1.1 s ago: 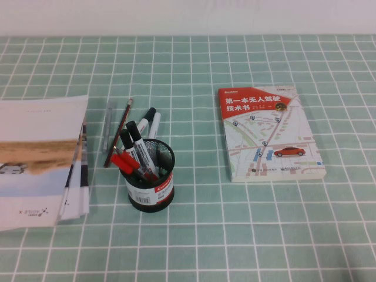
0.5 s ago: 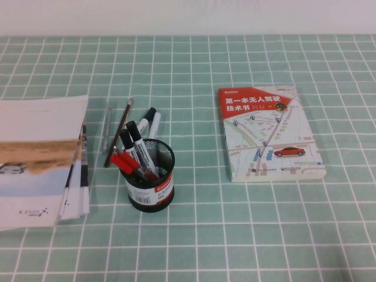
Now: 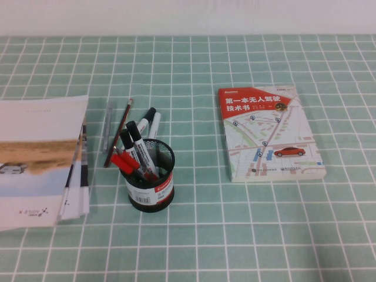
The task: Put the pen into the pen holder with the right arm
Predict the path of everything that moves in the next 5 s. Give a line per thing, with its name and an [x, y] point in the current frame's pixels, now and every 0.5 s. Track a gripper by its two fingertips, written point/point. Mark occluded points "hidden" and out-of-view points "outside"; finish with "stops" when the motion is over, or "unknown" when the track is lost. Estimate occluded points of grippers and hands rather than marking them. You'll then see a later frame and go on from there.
white marker pen: [152, 135] [152, 135] [152, 135] [152, 135] [152, 135] [152, 135] [155, 136] [168, 139] [180, 140] [186, 116] [195, 115]
robot's right gripper: outside outside [366, 168]/[366, 168] [240, 129]/[240, 129] [164, 116]/[167, 116] [150, 127]/[163, 125] [151, 133]/[164, 130] [164, 137]/[175, 134] [177, 134]/[183, 133] [178, 114]/[185, 112] [184, 108]/[191, 105]

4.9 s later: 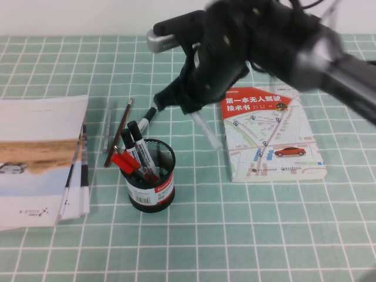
white marker pen: [196, 116] [192, 112] [142, 122] [139, 140] [136, 159] [135, 162] stops
robot's right gripper: [185, 107]/[192, 104] [183, 101]/[190, 98] [134, 111]/[141, 107] [130, 132]/[138, 125] [132, 132]/[145, 122] [240, 118]/[240, 117] [338, 207]/[338, 207] outside outside outside outside

